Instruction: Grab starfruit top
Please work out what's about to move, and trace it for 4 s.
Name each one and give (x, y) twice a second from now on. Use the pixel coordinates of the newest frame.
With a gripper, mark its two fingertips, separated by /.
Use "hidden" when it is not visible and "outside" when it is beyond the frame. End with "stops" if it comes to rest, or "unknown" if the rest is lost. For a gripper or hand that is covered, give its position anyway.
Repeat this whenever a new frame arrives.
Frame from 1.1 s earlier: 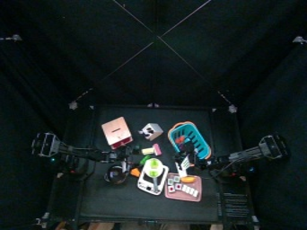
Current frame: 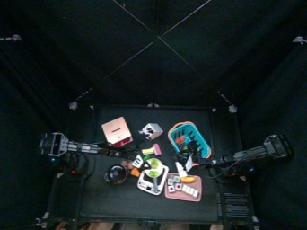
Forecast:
robot's left gripper: (147, 162)/(151, 167) (148, 159)/(153, 165) (146, 153)/(153, 159) (151, 161)/(159, 166) (152, 163)/(161, 167) (151, 162)/(161, 165) (151, 162)/(160, 166) (151, 163)/(160, 166) (153, 160)/(161, 164)

